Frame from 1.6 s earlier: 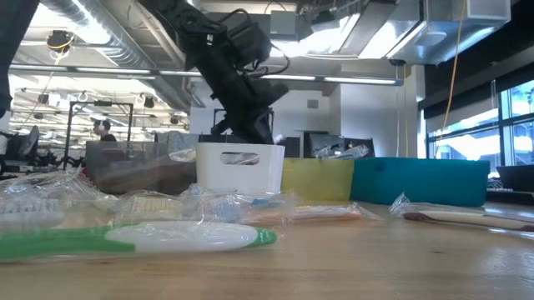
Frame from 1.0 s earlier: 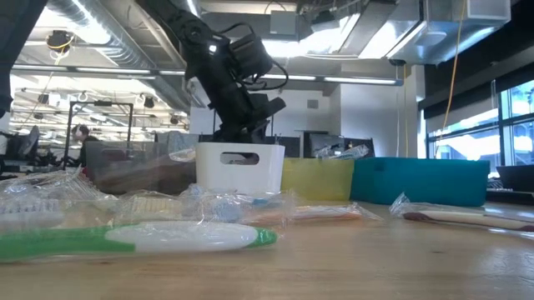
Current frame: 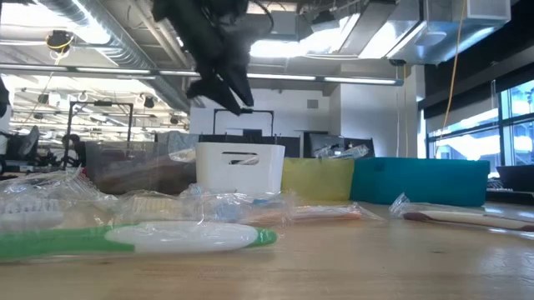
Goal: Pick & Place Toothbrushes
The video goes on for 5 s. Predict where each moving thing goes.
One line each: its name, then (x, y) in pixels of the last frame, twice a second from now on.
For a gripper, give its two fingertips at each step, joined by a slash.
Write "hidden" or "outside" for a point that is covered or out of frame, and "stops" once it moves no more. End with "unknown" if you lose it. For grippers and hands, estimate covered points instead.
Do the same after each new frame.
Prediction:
wrapped blue and white toothbrush: (93, 202) (93, 202) (93, 202) (93, 202) (93, 202) (93, 202) (100, 189) (134, 125) hidden hidden hidden
robot's left gripper: (241, 114)/(251, 106) (201, 89)/(203, 77) (116, 80)/(90, 66) (101, 152)/(67, 150) (113, 181)/(81, 183) (113, 210)/(75, 216) (91, 219)/(78, 222) (137, 163)/(135, 164) outside outside outside

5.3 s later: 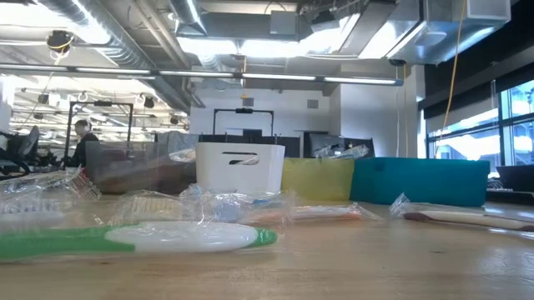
wrapped blue and white toothbrush: hidden hidden hidden hidden (377, 15) (333, 40) (325, 95) (324, 131) (305, 133) (309, 129) (312, 126)
robot's right gripper: outside outside outside outside (348, 7)/(348, 8) (344, 68)/(344, 68) (345, 115)/(346, 115) (334, 145)/(335, 145) (305, 147)/(306, 148) (312, 153)/(313, 154) (321, 141)/(322, 141)

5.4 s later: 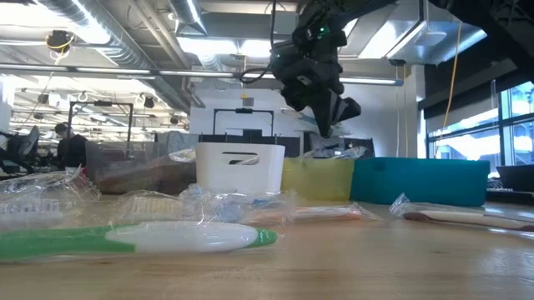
wrapped blue and white toothbrush: (315, 123) (320, 141) (324, 154) (324, 157) (323, 158) stops
robot's right gripper: (325, 135)/(326, 136) (334, 151)/(336, 151) (338, 163)/(339, 164) (338, 163)/(340, 164) (323, 153)/(328, 156) (314, 133)/(320, 135) (303, 64)/(304, 67) (350, 37)/(345, 48) (500, 70)/(443, 84) (503, 69)/(437, 89) (472, 68)/(423, 84)

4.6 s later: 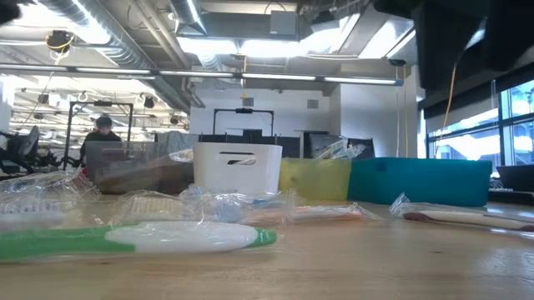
wrapped blue and white toothbrush: (18, 205) (18, 205) (18, 205) (18, 205) (18, 205) (18, 205) (30, 194) (83, 142) (117, 99) (150, 55) (178, 52)
robot's left gripper: outside outside (10, 129)/outside (23, 148)/outside outside outside outside (95, 133)/(93, 135) outside outside outside
robot's right gripper: (486, 70)/(428, 87) (470, 67)/(423, 84) (451, 62)/(413, 77) (444, 53)/(410, 69) (420, 49)/(396, 62) (415, 48)/(395, 59) (407, 49)/(391, 58) (378, 36)/(366, 46) (342, 16)/(321, 38) (311, 11)/(298, 26) (301, 3)/(294, 12)

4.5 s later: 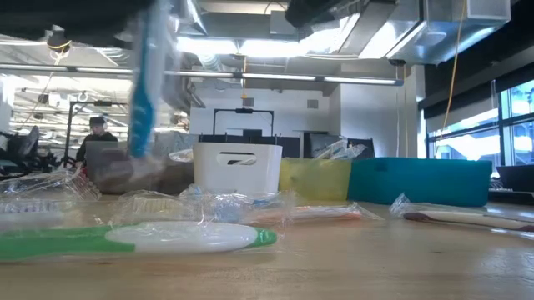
wrapped blue and white toothbrush: (150, 55) (178, 52) (206, 49) (234, 47) (234, 44) (238, 45) (301, 48) (357, 19) (341, 31) (320, 61) (317, 83)
wrapped green and white toothbrush: (125, 239) (125, 239) (125, 239) (125, 239) (125, 239) (125, 239) (136, 236) stops
robot's left gripper: outside outside outside (243, 14)/(239, 11) (246, 7)/(242, 5) (247, 12)/(242, 8) (263, 22)/(242, 3) (267, 27)/(244, 6) (265, 33)/(242, 12) (245, 70)/(215, 53) (252, 77)/(226, 63)
robot's right gripper: (311, 11)/(298, 26) (301, 3)/(294, 12) outside/(274, 7) outside outside outside outside outside (315, 18)/(316, 19) (302, 59)/(303, 59) (317, 85)/(318, 85)

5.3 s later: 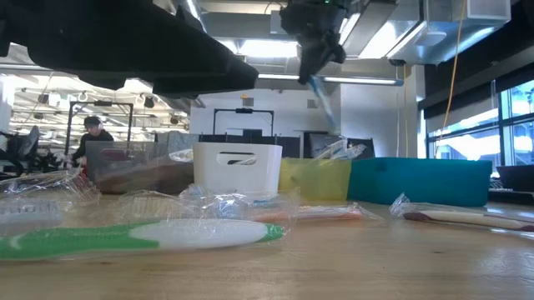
wrapped blue and white toothbrush: (315, 85) (293, 99) (287, 116) (291, 132) (288, 136) (287, 140) (291, 145) (297, 152) (304, 157) (311, 163) (315, 166)
robot's left gripper: (251, 78)/(226, 63) (230, 101)/(195, 89) (228, 104)/(193, 92) (228, 104)/(193, 92) (228, 103)/(193, 92) (228, 103)/(193, 92) (228, 104)/(193, 92) (229, 103)/(194, 92) (229, 102)/(195, 90) (228, 105)/(194, 92) (232, 104)/(202, 90)
robot's right gripper: (303, 83)/(304, 84) (284, 95)/(285, 95) (278, 109)/(279, 108) (280, 118)/(281, 118) (275, 121)/(281, 119) (276, 125)/(287, 122) (282, 131)/(297, 124) (296, 134)/(311, 128) (306, 105)/(322, 108) (361, 66)/(364, 78) (480, 114)/(465, 113)

